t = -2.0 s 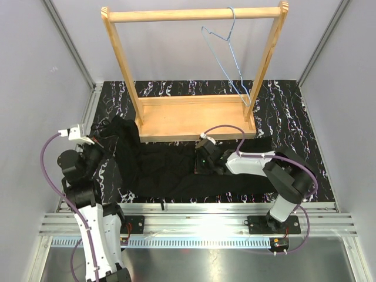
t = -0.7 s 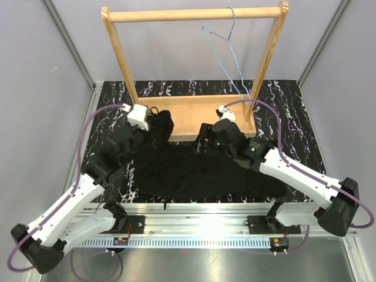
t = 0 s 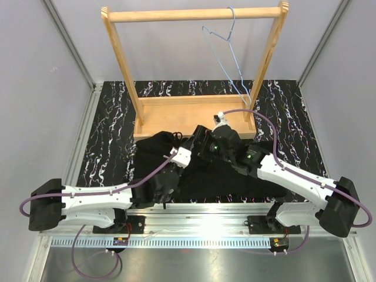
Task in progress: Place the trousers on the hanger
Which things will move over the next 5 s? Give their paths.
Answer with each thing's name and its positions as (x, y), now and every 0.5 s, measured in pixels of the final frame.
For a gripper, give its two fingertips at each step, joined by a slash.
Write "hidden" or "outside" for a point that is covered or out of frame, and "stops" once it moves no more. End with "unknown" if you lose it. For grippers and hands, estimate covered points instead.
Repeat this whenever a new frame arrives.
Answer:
black trousers: (207, 169) (207, 170) (208, 170) (215, 169) (233, 165) (245, 164) (247, 167) (248, 168) (239, 166) (222, 162) (214, 166)
robot's left gripper: (176, 153)/(177, 153) (182, 157)/(183, 157) (188, 164)/(189, 164) (175, 151)/(198, 159) (161, 145)/(186, 150) (165, 137)/(186, 140) (184, 157)/(201, 160) (193, 162)/(210, 164) (208, 165)/(208, 165) (174, 154)/(174, 154) (147, 162)/(167, 161)
robot's right gripper: (181, 147)/(196, 153) (178, 148)/(193, 154) (180, 154)/(187, 157) (190, 152)/(190, 152) (227, 136)/(228, 136) (259, 135)/(260, 135) (270, 147)/(270, 147) (269, 148)/(270, 148) (268, 148)/(269, 148) (247, 154)/(247, 154) (231, 151)/(231, 151)

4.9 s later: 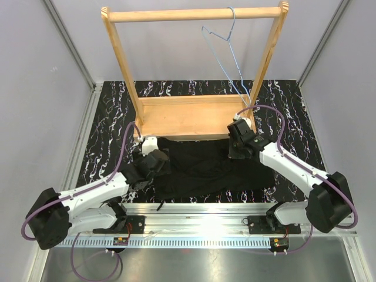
black trousers: (213, 167) (226, 161) (241, 164) (244, 166) (246, 168) (235, 168) (210, 165) (214, 166) (218, 166) stops
robot's left gripper: (146, 164)/(166, 163) (150, 155)/(170, 153) (164, 155)/(183, 153) (190, 163)/(207, 164) (207, 164)/(217, 164) (192, 159)/(192, 159) (164, 160)/(168, 160) (155, 164)/(174, 163) (163, 165)/(182, 164) stops
robot's right gripper: (231, 154)/(231, 154) (250, 133)/(250, 133) (269, 148)/(270, 148) (272, 149)/(272, 149) (270, 150)/(270, 150) (261, 152)/(261, 152) (243, 156)/(243, 156) (245, 156)/(245, 156) (248, 154)/(254, 156) (258, 145)/(265, 148) (241, 157)/(241, 157)

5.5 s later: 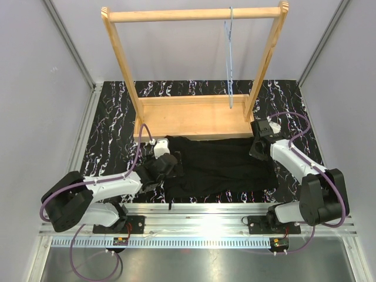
light blue wire hanger: (229, 59) (230, 60) (227, 60) (222, 62) (230, 61) (222, 61) (226, 61) (220, 60) (223, 60) (224, 60) (226, 58)
robot's left gripper: (163, 167)/(181, 165) (161, 163)/(180, 162) (160, 174)/(178, 172) (175, 173)/(179, 173) stops
robot's right gripper: (256, 156)/(256, 157) (260, 138)/(271, 142) (264, 125)/(279, 130) (254, 104)/(270, 107) (239, 79)/(253, 81) (220, 84)/(234, 84) (216, 76)/(231, 76) (207, 78)/(221, 78) (216, 75)/(232, 75) (212, 73)/(225, 73) (221, 76)/(221, 76)

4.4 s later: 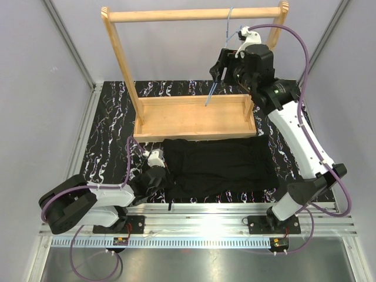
black trousers: (219, 166) (219, 166) (219, 166) (218, 166) (215, 167) (213, 170) (215, 171) (224, 171) (230, 172) (233, 172) (233, 172)
light blue wire hanger: (224, 60) (224, 59) (231, 54) (232, 111) (228, 145) (216, 163) (208, 164) (209, 169) (217, 171) (220, 174) (220, 176)
robot's left gripper: (178, 174)/(178, 174) (177, 174)/(177, 174) (177, 174)/(177, 174) (176, 173)/(176, 173) (174, 173)/(174, 173) (175, 178)/(175, 178) (183, 174)/(183, 174) (200, 172)/(200, 172) (219, 177)/(219, 177) (228, 180)/(228, 180) (226, 181)/(229, 184)
robot's right gripper: (211, 70)/(227, 71) (220, 76)/(220, 76) (226, 67)/(226, 67) (230, 125)/(230, 125) (226, 161)/(226, 161) (210, 177)/(210, 177) (205, 178)/(205, 178) (207, 184)/(207, 184) (215, 186)/(215, 186) (218, 190)/(218, 190) (218, 193)/(218, 193)

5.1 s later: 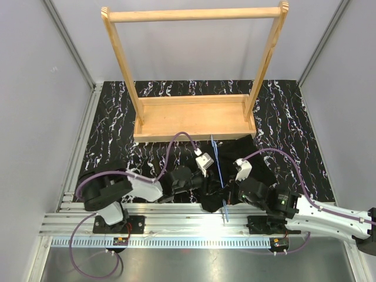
light blue wire hanger: (220, 177) (219, 177) (217, 177) (217, 177) (217, 177) (217, 177) (217, 177) (216, 177) (215, 177) (211, 176) (210, 176)
robot's left gripper: (222, 179)/(225, 184) (209, 176)/(214, 182) (210, 167)/(217, 174) (208, 171)/(215, 174) (208, 171)/(215, 174) (208, 167)/(214, 170) (215, 165)/(221, 168) (220, 167)/(221, 167) (217, 171)/(217, 171) (211, 172)/(211, 172) (209, 173)/(209, 173)
robot's right gripper: (218, 193)/(218, 193) (218, 193)/(218, 193) (215, 194)/(215, 194) (215, 193)/(215, 193) (215, 193)/(215, 193) (215, 194)/(215, 194) (215, 194)/(215, 194) (216, 194)/(216, 194) (218, 193)/(223, 192) (216, 179)/(234, 175) (215, 159)/(233, 158)

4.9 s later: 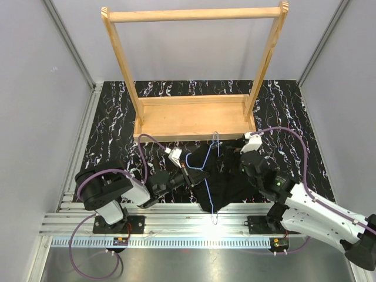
black trousers: (229, 172) (229, 172) (229, 172) (231, 172) (230, 170) (225, 169) (215, 168) (204, 169) (184, 160) (164, 135) (159, 98)
light blue wire hanger: (210, 176) (210, 176) (210, 176) (202, 175) (197, 167) (192, 161) (186, 158) (180, 153) (167, 137) (153, 106) (141, 66)
robot's left gripper: (209, 173)/(209, 173) (209, 173)/(209, 173) (209, 173)/(209, 173) (200, 172)/(200, 172) (197, 168)/(197, 168) (192, 155)/(192, 155) (188, 159)/(188, 159) (182, 155)/(182, 155) (169, 131)/(169, 131) (159, 97)/(159, 97) (142, 51)/(142, 51)
robot's right gripper: (217, 159)/(235, 158) (208, 167)/(225, 165) (209, 169)/(217, 168) (216, 165)/(216, 165) (237, 162)/(237, 162) (239, 160)/(239, 160) (232, 153)/(250, 156) (241, 145)/(260, 150) (242, 151)/(260, 157) (239, 149)/(257, 154) (227, 150)/(245, 153)

